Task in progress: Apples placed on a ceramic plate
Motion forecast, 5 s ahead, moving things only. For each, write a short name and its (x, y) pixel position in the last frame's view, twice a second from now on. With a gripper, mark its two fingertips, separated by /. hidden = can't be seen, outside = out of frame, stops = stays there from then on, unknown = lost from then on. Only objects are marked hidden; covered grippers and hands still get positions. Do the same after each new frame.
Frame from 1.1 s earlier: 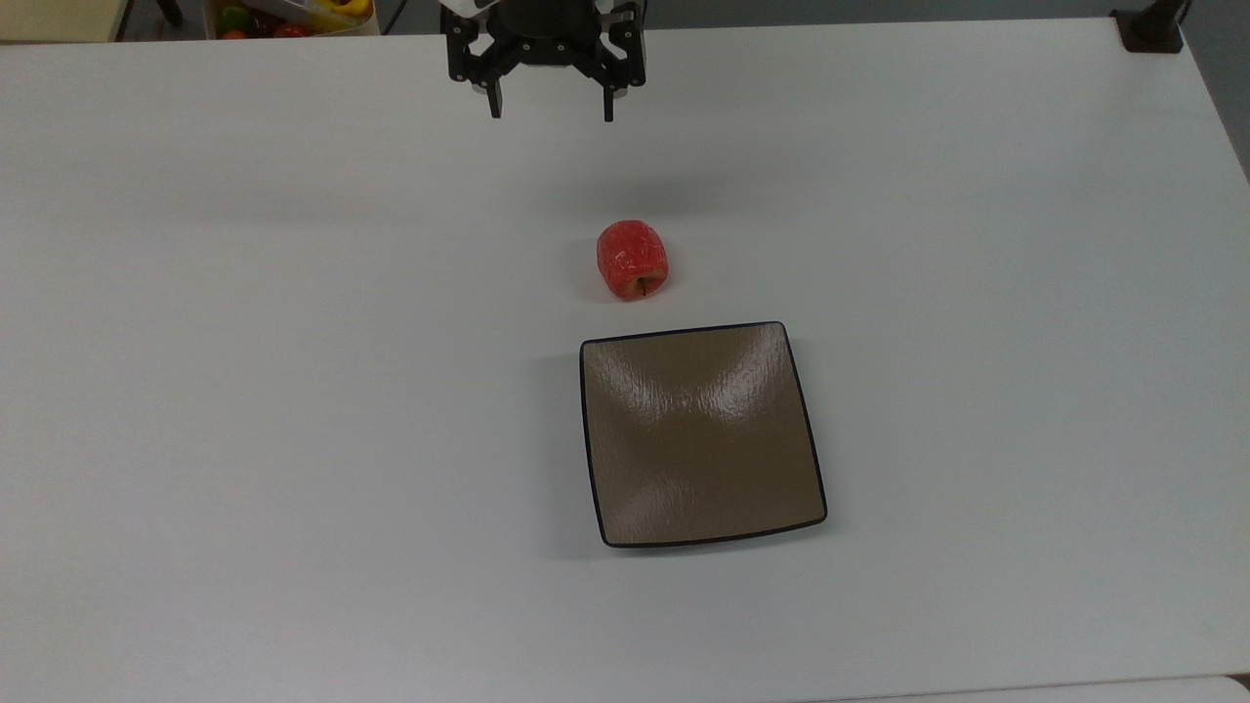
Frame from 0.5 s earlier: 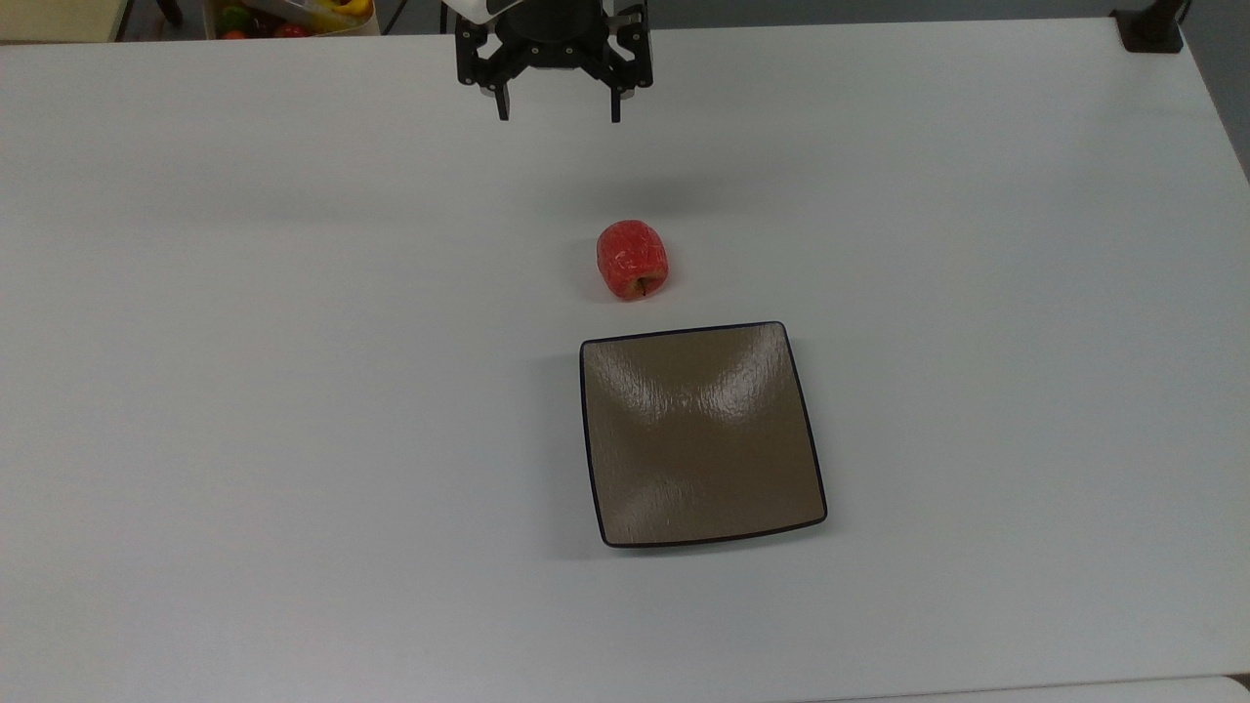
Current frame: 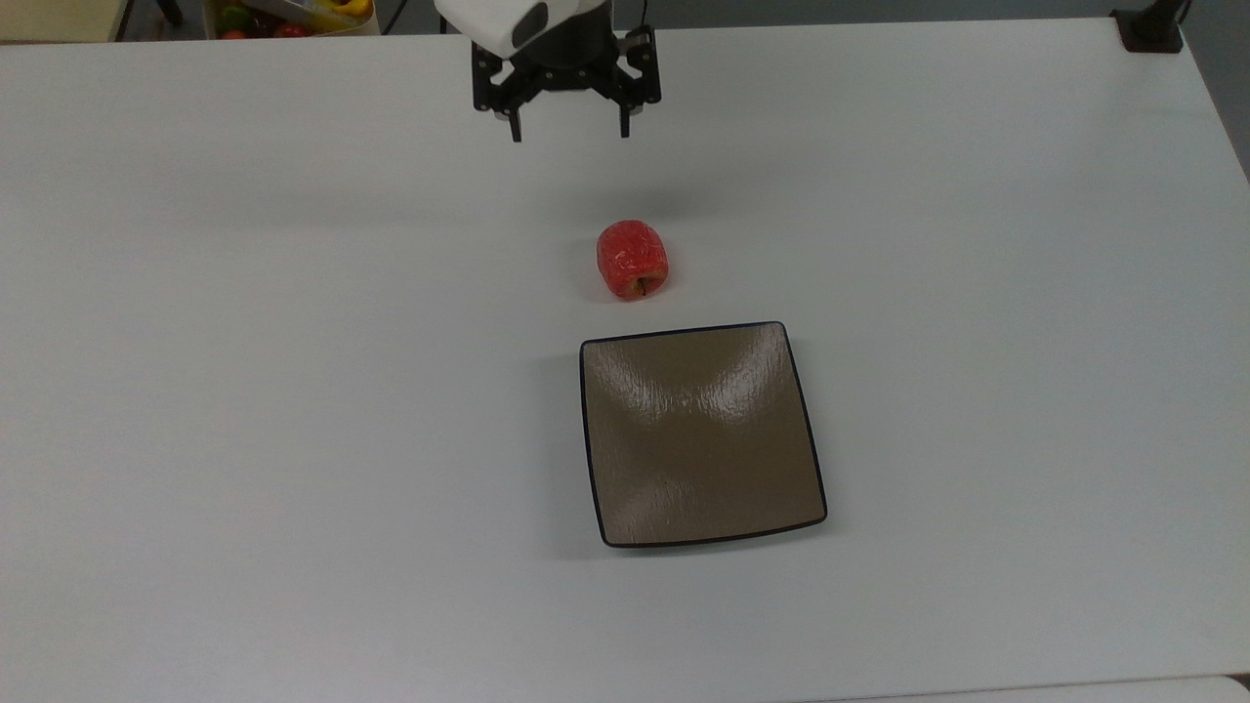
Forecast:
red apple: (633, 260) (633, 260) (633, 260) (636, 260) (647, 263) (656, 292) (664, 354) (668, 393) (674, 424) (726, 432) (719, 437)
black two-finger gripper: (518, 141)/(625, 137) (556, 189)/(655, 171) (586, 240)/(676, 218) (601, 262)/(678, 241) (613, 268)/(679, 252) (621, 293)/(692, 286) (621, 332)/(707, 338) (605, 311)/(700, 315) (586, 267)/(684, 265) (548, 140)/(658, 141) (498, 119)/(611, 121)

